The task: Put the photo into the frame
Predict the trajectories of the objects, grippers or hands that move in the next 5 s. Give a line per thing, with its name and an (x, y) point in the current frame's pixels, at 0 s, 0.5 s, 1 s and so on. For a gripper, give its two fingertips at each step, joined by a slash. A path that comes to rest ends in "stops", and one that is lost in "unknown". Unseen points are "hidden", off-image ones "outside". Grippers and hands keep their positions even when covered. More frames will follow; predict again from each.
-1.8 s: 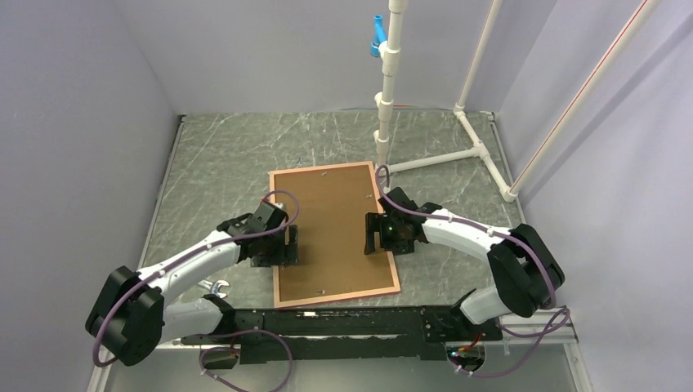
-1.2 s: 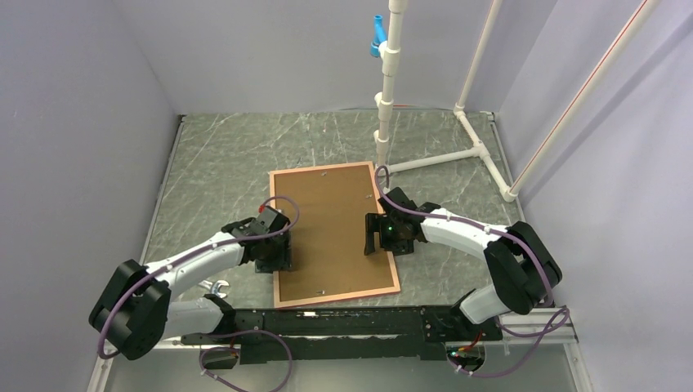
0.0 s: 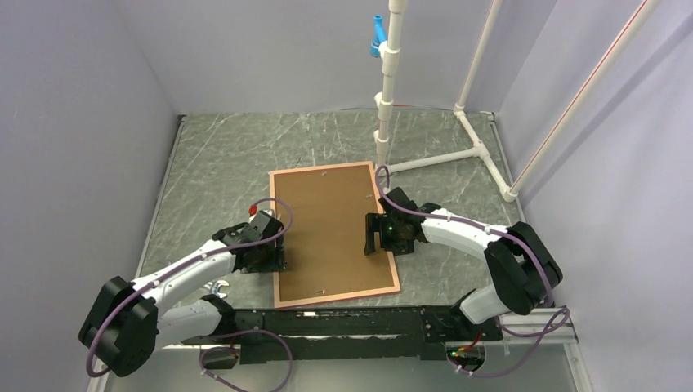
robot's left gripper: (259, 269)/(281, 268) (264, 260)/(285, 258) (267, 263)/(287, 262) (270, 262)/(275, 262) (269, 261)/(275, 260) (270, 262)/(292, 255) stops
robot's right gripper: (365, 252)/(391, 253) (362, 252)/(387, 253) (361, 251)/(386, 252) (361, 251)/(386, 252) (361, 251)/(386, 252) (360, 253)/(385, 253) (358, 265)/(387, 263) (363, 211)/(391, 213) (363, 201)/(385, 206) (366, 200)/(382, 204) (373, 201)/(377, 202)

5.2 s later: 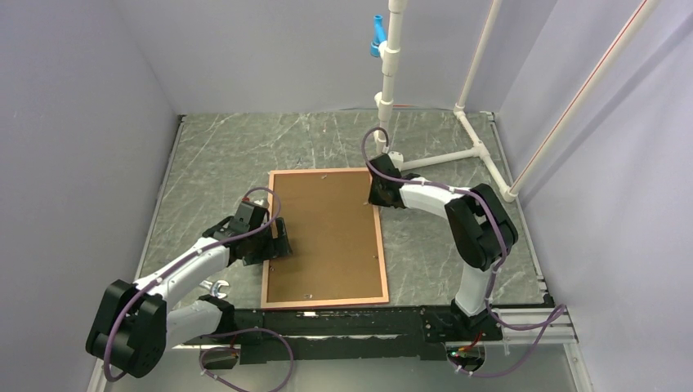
wooden picture frame with brown backing: (324, 237) (322, 238) (321, 235) (322, 236) (326, 242) (329, 247) (332, 252) (332, 252) (334, 258) stops
robot's left gripper: (265, 259)/(291, 253) (264, 260)/(290, 253) (263, 260)/(289, 254) (265, 261)/(286, 256) (274, 276)/(293, 272) (271, 268)/(297, 263) (264, 254)/(289, 247) (268, 255)/(292, 249) (264, 251)/(289, 246) (269, 240)/(289, 237) (282, 231)/(282, 231)
robot's right gripper: (373, 201)/(376, 202) (357, 211)/(379, 214) (358, 203)/(373, 206) (362, 207)/(374, 208) (378, 227)/(386, 228) (377, 235)/(401, 237) (367, 214)/(387, 215) (380, 207)/(381, 207) (388, 218)/(389, 218) stops

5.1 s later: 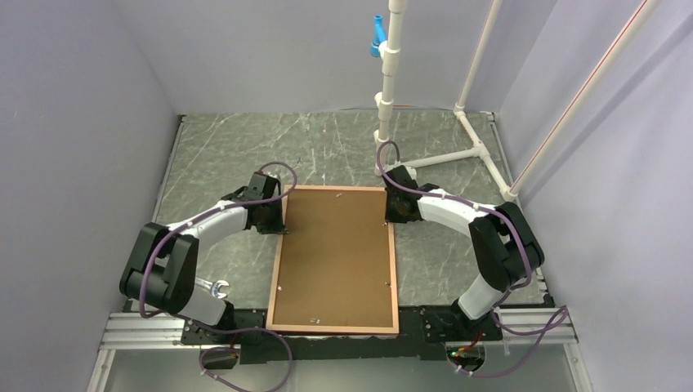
robot's left gripper: (282, 231)/(282, 231) (274, 231)/(285, 230) (272, 235)/(289, 233) (281, 229)/(288, 229) (283, 228)/(286, 228) (281, 226)/(291, 225) (284, 224)/(284, 224) (281, 225)/(294, 223) (281, 225)/(293, 224) (279, 225)/(295, 224) (270, 230)/(289, 229)

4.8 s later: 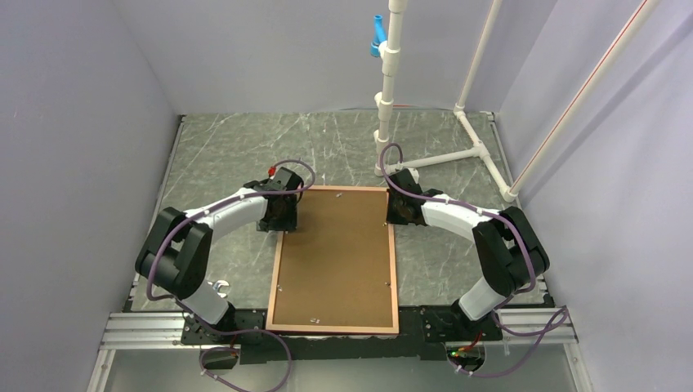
robot's left gripper: (268, 230)/(288, 230) (275, 226)/(291, 225) (283, 223)/(284, 223) (279, 227)/(292, 226) (282, 226)/(284, 226) (275, 232)/(295, 230) (276, 242)/(297, 240) (279, 246)/(295, 246) (281, 247)/(294, 246) stops
robot's right gripper: (390, 220)/(391, 221) (390, 221)/(391, 221) (390, 221)/(391, 221) (390, 221)/(391, 221) (390, 221)/(391, 221) (390, 221)/(391, 221) (397, 250)/(397, 250) (391, 254)/(405, 265) (375, 261)/(394, 271) (369, 283)/(392, 289) (366, 290)/(391, 294)

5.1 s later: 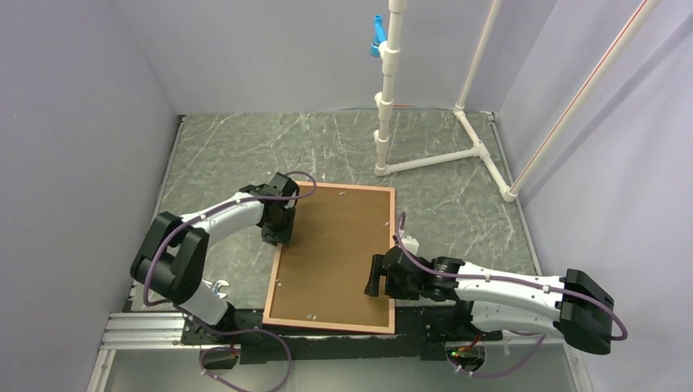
wooden picture frame with brown backing: (336, 256) (332, 251) (332, 251) (332, 251) (333, 251) (330, 250) (329, 247) (340, 244) (340, 244) (346, 243) (353, 241)
robot's left gripper: (280, 245)/(289, 246) (275, 229)/(300, 232) (265, 247)/(291, 247) (266, 261)/(293, 260) (269, 266)/(295, 264) (269, 267)/(295, 264) (269, 268)/(295, 265) (267, 272)/(294, 266) (265, 284)/(289, 274) (270, 291)/(285, 283) (280, 279)/(281, 278)
robot's right gripper: (364, 291)/(391, 294) (363, 260)/(392, 262) (343, 218)/(371, 211) (305, 191)/(324, 173) (304, 185)/(317, 166) (318, 183)/(322, 178) (327, 178)/(328, 178) (359, 201)/(359, 201) (378, 220)/(378, 219) (394, 216)/(416, 215) (401, 193)/(425, 196)

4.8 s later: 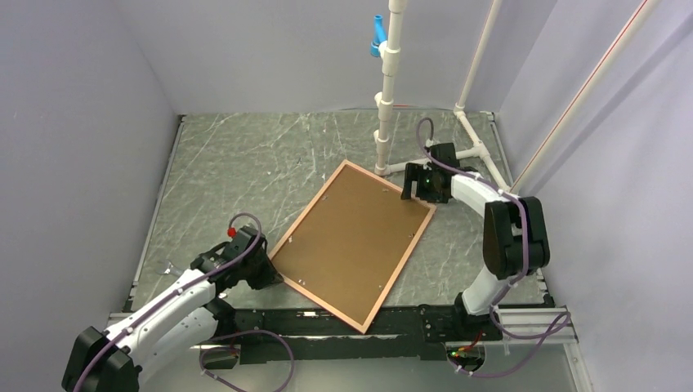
wooden picture frame with brown backing: (353, 241) (353, 241) (348, 241) (340, 246) (333, 254) (338, 257) (350, 249) stops
robot's left gripper: (279, 280)/(281, 279) (276, 275)/(277, 275) (263, 269)/(278, 261) (256, 262)/(273, 253) (247, 249)/(267, 241) (262, 240)/(282, 234) (275, 231)/(297, 226) (263, 248)/(290, 243) (269, 240)/(288, 235) (275, 235)/(277, 235) (268, 235)/(289, 229)
robot's right gripper: (402, 197)/(426, 200) (395, 194)/(417, 197) (390, 195)/(406, 196) (384, 202)/(401, 201) (383, 242)/(402, 242) (392, 254)/(417, 257) (402, 246)/(428, 253) (400, 241)/(426, 249) (401, 235)/(427, 244) stops

